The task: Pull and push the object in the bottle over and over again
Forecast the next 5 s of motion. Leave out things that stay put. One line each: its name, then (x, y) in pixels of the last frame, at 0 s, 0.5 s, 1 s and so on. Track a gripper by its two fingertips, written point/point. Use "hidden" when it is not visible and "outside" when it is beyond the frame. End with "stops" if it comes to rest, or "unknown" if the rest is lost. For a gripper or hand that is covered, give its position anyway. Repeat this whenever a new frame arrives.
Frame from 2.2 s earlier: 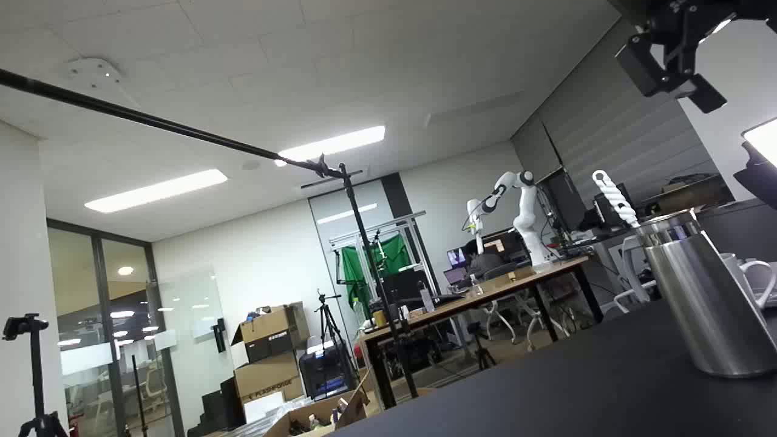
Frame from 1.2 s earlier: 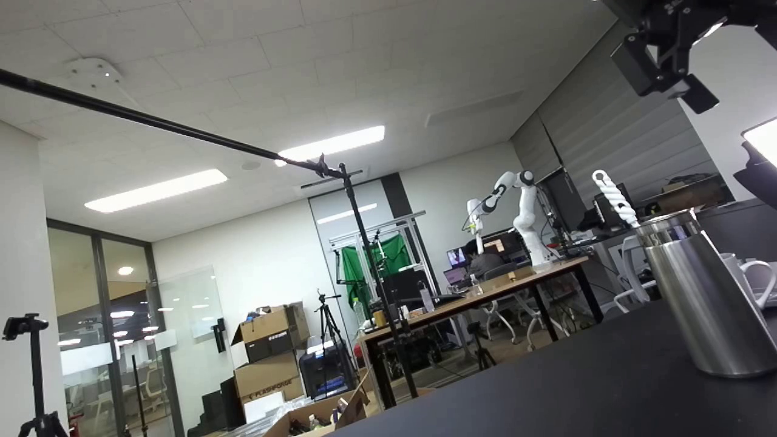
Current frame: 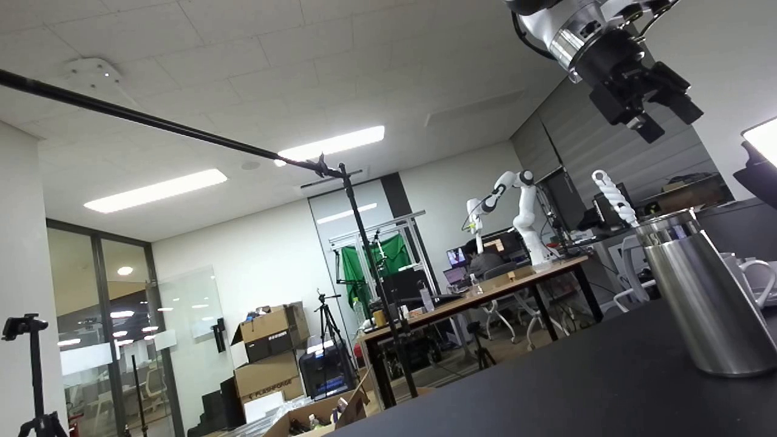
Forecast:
white twisted-handle brush: (643, 238) (643, 238) (643, 238) (643, 238) (643, 238) (643, 238) (646, 238) (650, 239) (654, 239) (650, 217) (646, 201)
gripper: (693, 122)/(660, 139) (654, 152)/(641, 157) (621, 177)/(617, 178) (613, 187)/(610, 189) (613, 187)/(610, 189) (614, 192)/(612, 195) (617, 201)/(617, 203) (621, 202)/(621, 203) (626, 197)/(626, 197) (625, 183)/(624, 183) (603, 153)/(603, 153)

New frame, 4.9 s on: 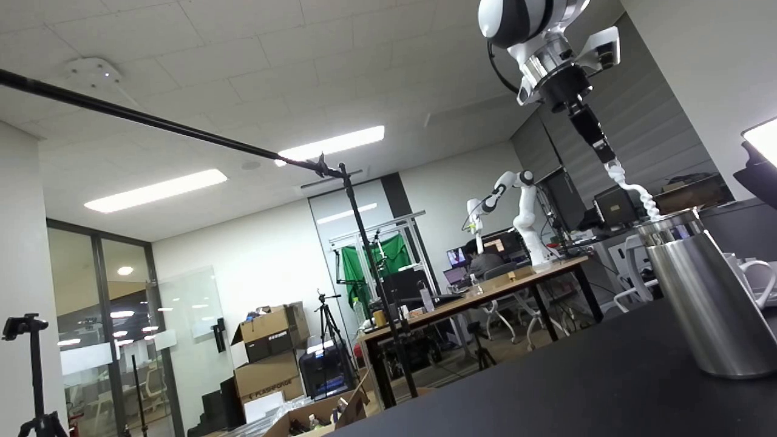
white twisted-handle brush: (646, 202) (645, 203) (657, 239) (643, 199) (663, 238) (656, 227) (647, 204) (657, 240) (652, 223) (650, 213) (653, 212)
gripper: (609, 160)/(609, 160) (608, 164)/(608, 164) (627, 196)/(628, 196) (604, 156)/(605, 156) (631, 195)/(633, 195) (617, 190)/(618, 189) (601, 162)/(602, 161) (628, 205)/(629, 204) (609, 183)/(610, 182) (603, 176)/(604, 175) (631, 204)/(632, 203)

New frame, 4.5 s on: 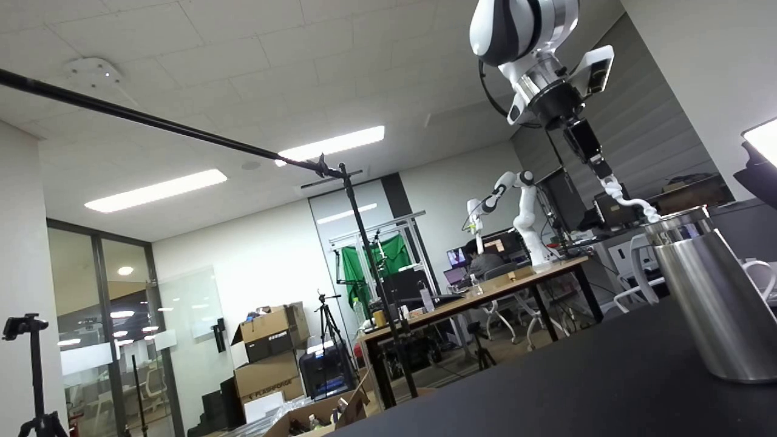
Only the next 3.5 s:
white twisted-handle brush: (649, 212) (654, 212) (658, 211) (662, 212) (664, 240) (660, 226) (657, 231) (654, 245)
gripper: (605, 179)/(607, 177) (631, 204)/(632, 203) (627, 188)/(629, 187) (616, 175)/(617, 174) (633, 204)/(635, 202) (622, 194)/(624, 193) (601, 175)/(602, 174) (623, 207)/(625, 206)

